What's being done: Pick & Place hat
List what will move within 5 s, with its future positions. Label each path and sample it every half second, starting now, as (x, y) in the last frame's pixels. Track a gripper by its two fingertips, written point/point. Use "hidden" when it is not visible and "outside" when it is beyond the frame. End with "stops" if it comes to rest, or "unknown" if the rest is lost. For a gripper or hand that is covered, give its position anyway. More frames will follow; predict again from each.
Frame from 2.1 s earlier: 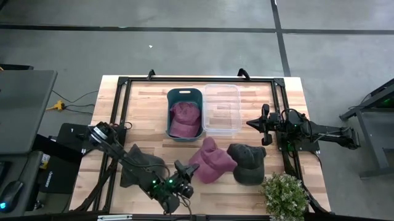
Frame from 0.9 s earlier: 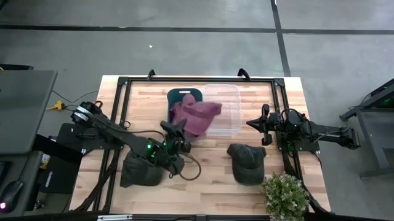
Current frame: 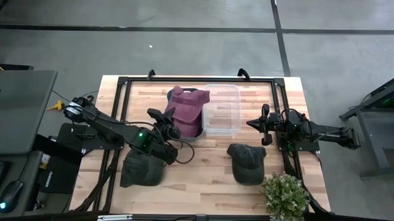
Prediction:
maroon cap: (187, 106) (183, 108) (184, 109) (185, 110) (186, 112) (186, 116) (187, 119) (188, 120) stops
robot's left gripper: (175, 108)/(175, 108) (171, 108)/(171, 108) (172, 111)/(172, 111) (174, 110)/(174, 110) (172, 114)/(172, 114) (175, 120)/(175, 120) (177, 122)/(178, 124) (175, 125)/(177, 131) (179, 122)/(182, 127) (179, 123)/(180, 123) (184, 122)/(184, 122)

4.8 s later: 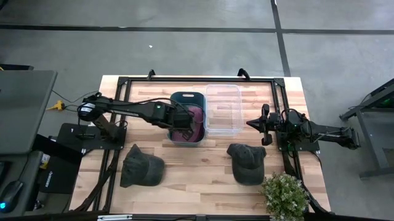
robot's left gripper: (182, 123)/(182, 123) (184, 126)/(184, 126) (183, 128)/(183, 128) (178, 124)/(178, 124) (169, 127)/(169, 127) (151, 141)/(151, 141) (136, 158)/(136, 158) (136, 163)/(136, 163) (132, 162)/(132, 168) (135, 156)/(135, 170) (140, 157)/(138, 171)

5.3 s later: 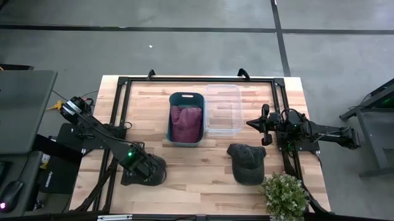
dark gray cap: (143, 168) (142, 167) (141, 166) (147, 166) (159, 167) (170, 168) (179, 168) (186, 167) (194, 163) (194, 163) (196, 159)
robot's left gripper: (140, 158)/(137, 172) (138, 158)/(135, 170) (137, 163)/(137, 163) (141, 163)/(141, 163) (162, 169)/(162, 169) (168, 168)/(168, 168) (175, 169)/(175, 169) (184, 165)/(184, 165) (190, 162)/(190, 162) (190, 163)/(190, 163) (191, 157)/(191, 157)
robot's right gripper: (247, 123)/(247, 123) (247, 123)/(247, 123) (247, 123)/(247, 123) (247, 123)/(247, 123) (247, 123)/(247, 123) (247, 123)/(247, 123) (247, 123)/(247, 123) (247, 123)/(247, 123) (245, 129)/(245, 125) (234, 135)/(233, 124) (222, 146)/(219, 139)

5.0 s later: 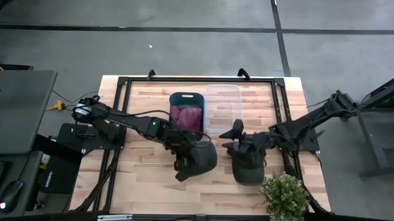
dark gray cap: (196, 159) (196, 160) (194, 163) (198, 159) (197, 160) (198, 160) (200, 157) (202, 151) stops
robot's left gripper: (191, 157)/(191, 157) (190, 156)/(190, 156) (190, 159)/(190, 159) (192, 156)/(192, 156) (192, 156)/(192, 156) (194, 156)/(194, 156) (198, 154)/(198, 154) (198, 146)/(198, 146) (203, 144)/(203, 144) stops
robot's right gripper: (222, 146)/(219, 139) (225, 153)/(222, 148) (223, 156)/(221, 152) (215, 159)/(213, 155) (206, 159)/(206, 155) (206, 162)/(205, 156) (203, 162)/(202, 157) (205, 157)/(204, 152) (207, 156)/(206, 151) (206, 152)/(206, 147) (207, 148)/(207, 148)

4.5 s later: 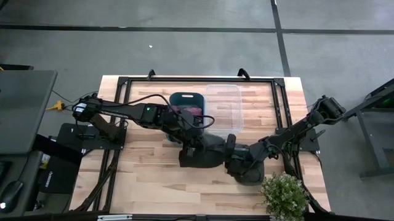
dark gray cap: (203, 150) (204, 150) (204, 149) (204, 148) (204, 146) (205, 141) (206, 130) (210, 119) (218, 108) (219, 104) (218, 104)
robot's left gripper: (204, 146)/(204, 146) (204, 146)/(204, 146) (204, 141)/(204, 144) (198, 135)/(200, 145) (195, 131)/(197, 141) (173, 128)/(178, 137) (163, 130)/(169, 139) (163, 134)/(167, 141) (164, 137)/(168, 143) (164, 134)/(167, 140) (167, 136)/(168, 142)
robot's right gripper: (206, 152)/(206, 147) (207, 148)/(207, 148) (207, 145)/(207, 145) (208, 143)/(208, 143) (208, 143)/(208, 143) (209, 140)/(209, 140) (210, 127)/(210, 127) (212, 111)/(212, 111) (224, 98)/(224, 98) (224, 101)/(224, 101) (223, 103)/(223, 102)

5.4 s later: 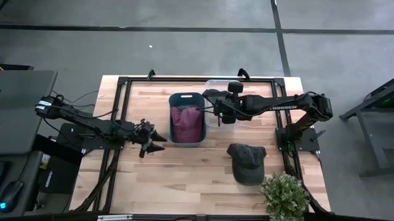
robot's right gripper: (226, 98)/(226, 98) (228, 99)/(228, 99) (228, 104)/(228, 103) (227, 102)/(227, 101) (226, 103)/(227, 98) (225, 101)/(226, 95) (225, 95)/(225, 94) (224, 94)/(224, 94) (221, 108)/(221, 108) (222, 106)/(222, 106) (227, 101)/(227, 101)

